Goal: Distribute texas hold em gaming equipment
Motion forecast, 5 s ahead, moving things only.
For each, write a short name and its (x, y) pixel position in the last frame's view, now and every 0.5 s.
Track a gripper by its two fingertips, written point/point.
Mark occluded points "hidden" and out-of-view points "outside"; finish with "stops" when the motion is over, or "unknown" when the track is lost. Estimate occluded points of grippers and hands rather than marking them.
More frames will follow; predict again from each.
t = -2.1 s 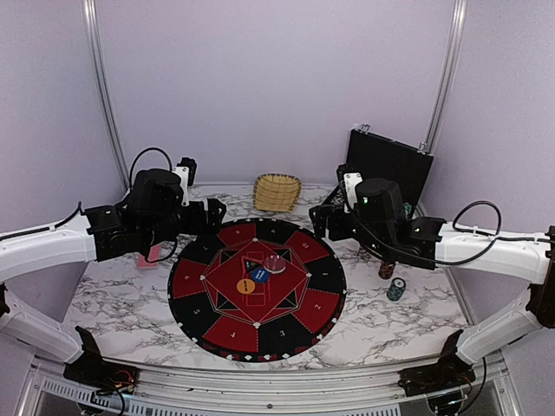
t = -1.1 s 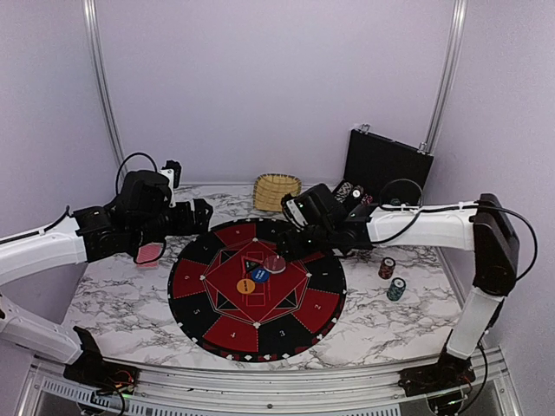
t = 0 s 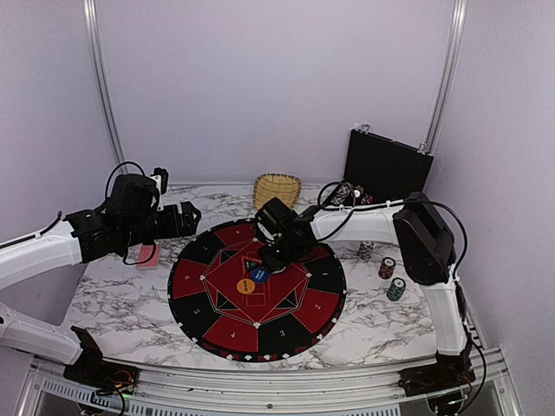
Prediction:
clear round dealer button: (275, 264) (275, 264) (275, 264) hidden hidden hidden hidden hidden (285, 302) stops
left gripper: (200, 213)/(194, 232) (200, 213)/(194, 232) (202, 215)/(195, 233) (204, 217)/(197, 235) (205, 219)/(198, 236) (205, 219)/(198, 236) (206, 221)/(199, 237) (207, 222)/(200, 238) (210, 223)/(202, 239) (213, 230)/(205, 245) (214, 237)/(206, 251)
right gripper: (260, 256)/(272, 272) (258, 257)/(271, 273) (261, 257)/(273, 273) (269, 260)/(279, 276) (275, 281)/(286, 298) (269, 297)/(281, 314) (269, 299)/(281, 316) (268, 299)/(280, 317) (268, 296)/(280, 315) (267, 282)/(278, 301) (260, 272)/(272, 290)

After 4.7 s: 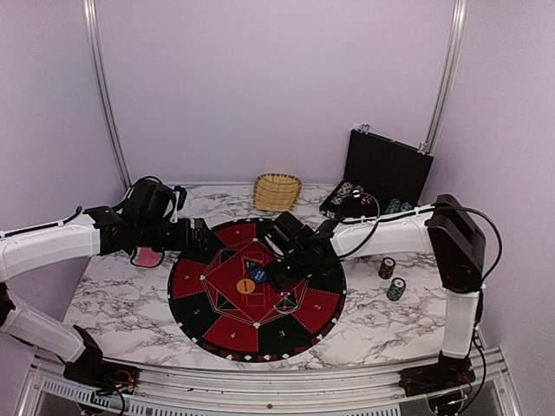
blue small blind button: (259, 275) (259, 275) hidden hidden hidden hidden hidden hidden (224, 301) stops
right gripper: (265, 272)/(277, 291) (256, 271)/(268, 289) (250, 270)/(262, 287) (243, 268)/(255, 285) (228, 279)/(241, 295) (213, 293)/(226, 308) (213, 298)/(228, 314) (215, 297)/(231, 314) (229, 285)/(243, 302) (230, 290)/(245, 306) (232, 293)/(246, 309)

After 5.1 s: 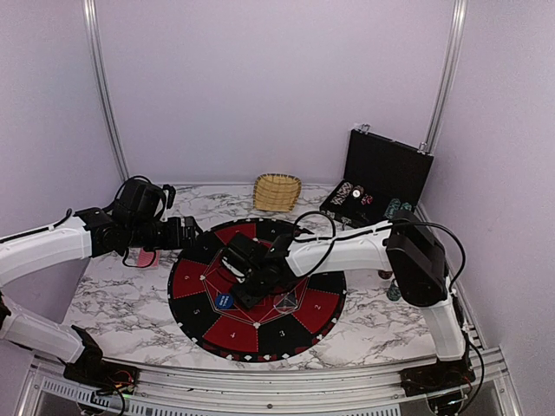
black triangular all-in marker: hidden hidden (247, 262) (247, 262) (247, 262) (247, 262) hidden hidden hidden hidden (260, 248)
right gripper: (232, 293)/(246, 309) (241, 277)/(254, 293) (262, 255)/(274, 271) (270, 249)/(280, 264) (271, 247)/(282, 263) (268, 247)/(280, 264) (231, 260)/(244, 276) (228, 260)/(242, 276) (241, 250)/(252, 265) (243, 243)/(255, 259) (249, 237)/(261, 255)

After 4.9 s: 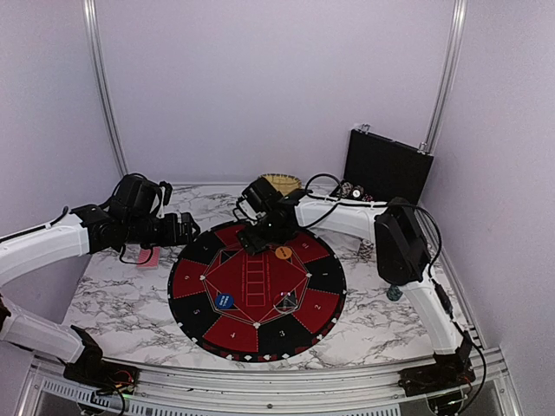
right gripper: (238, 237)/(251, 255) (278, 236)/(289, 257) (335, 245)/(340, 267) (379, 251)/(379, 274) (389, 259)/(388, 279) (389, 263)/(388, 282) (389, 266)/(388, 285) stops

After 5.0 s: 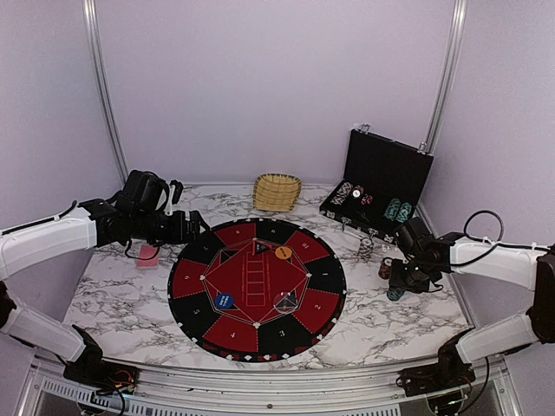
right gripper: (392, 270)/(390, 287) (392, 270)/(390, 287) (394, 264)/(392, 282) (387, 262)/(386, 280) (380, 260)/(379, 278) (368, 260)/(369, 279) (344, 262)/(348, 281) (322, 273)/(328, 292) (293, 296)/(301, 314) (269, 315)/(279, 333) (261, 325)/(272, 343)

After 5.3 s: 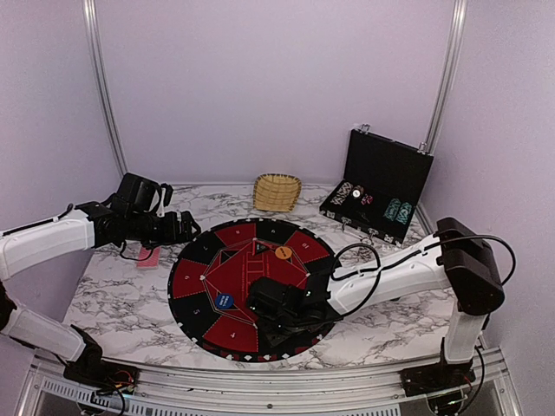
right gripper: (259, 327)/(271, 345) (259, 326)/(272, 346) (269, 314)/(281, 336) (332, 279)/(335, 300) (376, 260)/(374, 281) (389, 264)/(386, 284) (390, 270)/(386, 288) stops

